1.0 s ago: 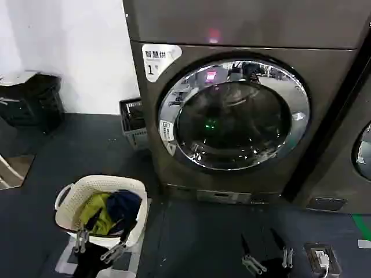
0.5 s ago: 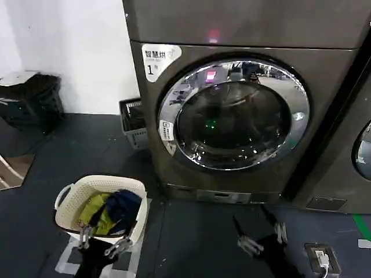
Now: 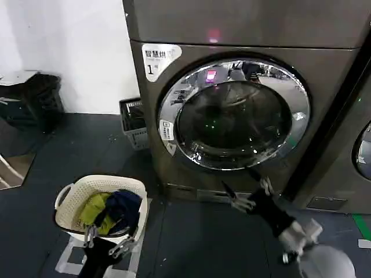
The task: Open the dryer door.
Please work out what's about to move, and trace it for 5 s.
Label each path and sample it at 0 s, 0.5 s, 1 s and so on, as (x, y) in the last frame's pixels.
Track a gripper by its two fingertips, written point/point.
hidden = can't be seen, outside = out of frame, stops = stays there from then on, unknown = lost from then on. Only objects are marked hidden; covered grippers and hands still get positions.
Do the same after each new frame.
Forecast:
round glass dryer door: (234, 115) (234, 115) (234, 115) (234, 115) (233, 120) (235, 131) (242, 147) (246, 153) (259, 163) (300, 184) (333, 185)
robot's left gripper: (110, 210)/(137, 218) (107, 207)/(135, 214) (97, 203)/(126, 209) (94, 202)/(122, 208) (86, 193)/(111, 198) (78, 166)/(99, 172) (101, 143)/(116, 151) (157, 149)/(166, 162) (198, 166)/(205, 185) (235, 182)/(242, 206) (282, 204)/(293, 231)
robot's right gripper: (218, 179)/(236, 165) (186, 160)/(201, 144) (166, 149)/(180, 134) (154, 151)/(167, 135) (156, 170)/(165, 151) (174, 209)/(175, 184) (206, 246)/(199, 213) (249, 214)/(250, 187) (340, 177)/(362, 164) outside outside

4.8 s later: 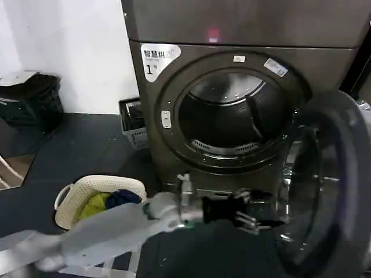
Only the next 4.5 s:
round glass dryer door: (328, 188) (342, 182) (356, 176) (361, 172) stops
robot's left gripper: (264, 199)/(273, 225) (312, 208)/(328, 237) (345, 187)/(368, 215) (330, 170)/(353, 193) (313, 155)/(336, 181) (218, 150)/(234, 174) (136, 181)/(142, 204) (81, 196)/(81, 219) (70, 203)/(68, 226) (68, 204)/(66, 228)

